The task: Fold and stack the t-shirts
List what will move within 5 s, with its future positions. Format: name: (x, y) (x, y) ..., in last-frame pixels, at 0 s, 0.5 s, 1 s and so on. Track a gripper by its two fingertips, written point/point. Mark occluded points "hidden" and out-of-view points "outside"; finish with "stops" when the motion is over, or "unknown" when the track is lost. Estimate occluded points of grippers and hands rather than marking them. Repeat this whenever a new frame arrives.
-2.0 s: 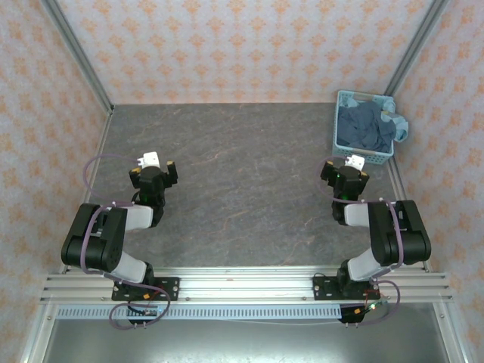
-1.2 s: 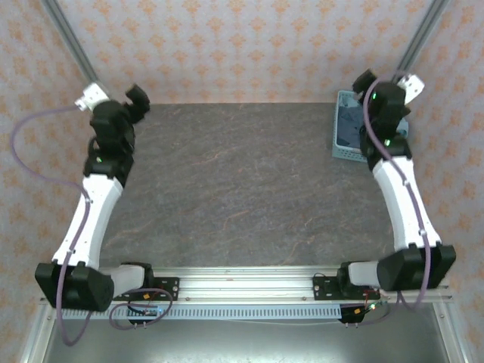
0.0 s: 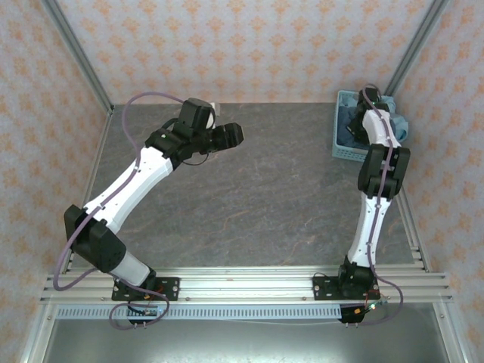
dark blue t-shirt: (365, 127) (360, 108) (309, 104) (219, 189) (219, 188) (219, 188) (219, 188) (224, 184) (234, 185) (239, 186) (239, 186)
robot's left gripper: (221, 140)/(240, 135) (217, 138)/(234, 133) (172, 140)/(193, 131) (160, 170)/(183, 160) (181, 200)/(198, 190) (194, 178)/(213, 168) (172, 175)/(192, 168) (181, 185)/(181, 184) (178, 181)/(178, 181) (182, 188)/(182, 188) (183, 188)/(183, 188)
robot's right gripper: (360, 137)/(360, 137) (376, 74)/(376, 74) (304, 59)/(305, 60) (223, 164)/(242, 165) (270, 172)/(283, 175) (279, 194)/(291, 199) (273, 207)/(285, 212) (280, 201)/(280, 201) (307, 183)/(307, 183) (296, 179)/(311, 186) (281, 181)/(289, 185)

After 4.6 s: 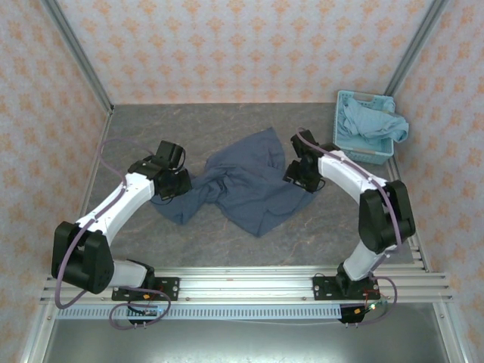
dark blue t-shirt: (239, 186) (239, 186) (241, 175) (293, 143) (252, 150) (234, 166) stops
robot's left gripper: (183, 188)/(183, 188) (183, 188)/(183, 188) (195, 182)/(195, 182) (217, 159)/(217, 159) (176, 127)/(176, 127) (159, 157)/(167, 148) (169, 231)/(185, 221) (180, 230)/(180, 230) (162, 223)/(162, 223) (163, 221)/(163, 221) (166, 198)/(166, 198)
robot's right gripper: (290, 180)/(304, 187) (284, 183)/(285, 183) (302, 142)/(302, 142) (338, 95)/(338, 95) (308, 58)/(310, 60) (271, 128)/(283, 134) (290, 164)/(304, 171) (307, 173)/(321, 182) (306, 184)/(319, 193) (304, 178)/(317, 185) (315, 167)/(315, 167)

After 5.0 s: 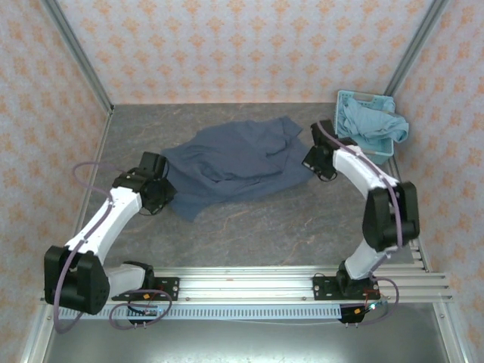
dark blue t-shirt: (232, 164) (226, 137) (221, 110) (215, 82) (223, 132) (226, 168) (228, 180) (228, 180) (230, 178) (232, 173) (234, 169)
robot's left gripper: (166, 199)/(166, 199) (122, 145)/(122, 145) (116, 102)/(116, 102) (97, 9)/(97, 9) (150, 156)/(150, 156) (170, 224)/(170, 224) (171, 236)/(171, 236) (167, 249)/(167, 249) (169, 251)/(169, 251) (171, 206)/(171, 206) (173, 177)/(173, 177)
robot's right gripper: (315, 168)/(315, 168) (333, 121)/(333, 121) (310, 110)/(310, 110) (316, 16)/(316, 16) (314, 113)/(314, 113) (313, 196)/(313, 196) (325, 212)/(327, 213) (325, 222)/(333, 231) (330, 233)/(330, 234) (331, 218)/(331, 218) (327, 199)/(327, 199)

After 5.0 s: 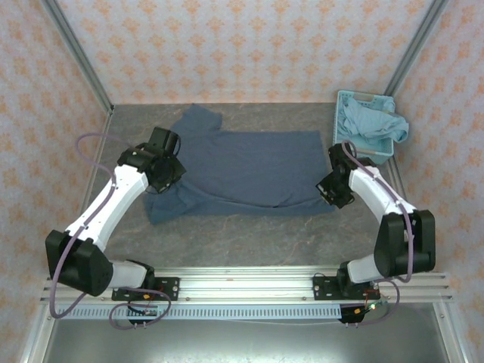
robot's left gripper: (173, 177)/(173, 177) (175, 164)/(175, 164) (178, 155)/(178, 155) (176, 152)/(180, 151) (161, 187)/(169, 182) (163, 204)/(166, 201) (163, 200)/(173, 189) (187, 202)/(194, 195) (198, 183)/(198, 183) (211, 174)/(211, 174) (219, 174)/(219, 174)
robot's right gripper: (327, 199)/(327, 199) (324, 189)/(324, 189) (322, 186)/(322, 186) (320, 180)/(324, 184) (320, 185)/(328, 193) (317, 198)/(322, 202) (309, 193)/(322, 203) (286, 172)/(299, 184) (287, 171)/(299, 183) (288, 172)/(300, 183) (288, 176)/(300, 188)

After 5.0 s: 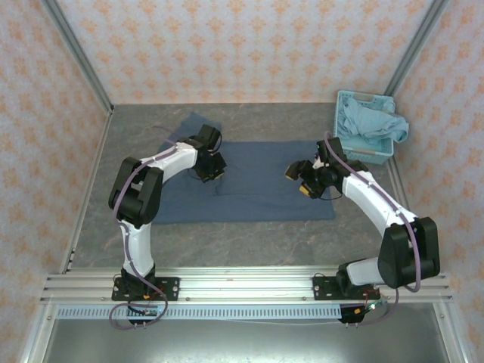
robot's left gripper: (219, 174)/(220, 174) (193, 163)/(202, 156) (184, 160)/(190, 155) (186, 160)/(189, 158) (183, 159)/(183, 159) (184, 150)/(184, 150) (179, 150)/(191, 144) (171, 196)/(178, 192) (172, 206)/(177, 203) (168, 210)/(173, 207) (168, 211)/(172, 208)
robot's right gripper: (288, 176)/(300, 188) (287, 176)/(299, 188) (287, 176)/(298, 187) (286, 176)/(298, 188) (286, 175)/(298, 186) (293, 177)/(304, 187) (320, 184)/(329, 193) (323, 186)/(329, 191) (325, 188)/(327, 190) (331, 187)/(331, 187) (336, 185)/(336, 185)

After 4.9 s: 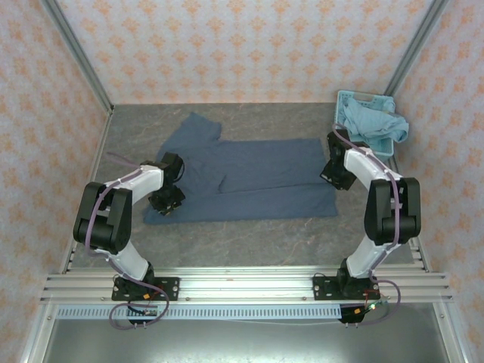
dark blue t-shirt: (236, 176) (236, 176) (235, 177) (231, 185) (228, 193) stops
robot's left gripper: (168, 211)/(172, 208) (167, 202)/(175, 198) (171, 201)/(176, 198) (166, 215)/(171, 211) (153, 212)/(161, 205) (170, 130)/(181, 124) (173, 128)/(184, 121) (177, 133)/(184, 129) (179, 134)/(179, 134) (182, 125)/(182, 125) (183, 127)/(183, 127)
robot's right gripper: (336, 184)/(336, 184) (330, 179)/(339, 184) (323, 205)/(328, 209) (319, 217)/(324, 221) (312, 212)/(323, 220) (299, 145)/(310, 153) (298, 143)/(309, 150) (299, 144)/(310, 151) (302, 143)/(313, 149) (306, 147)/(312, 151) (310, 150)/(310, 150)

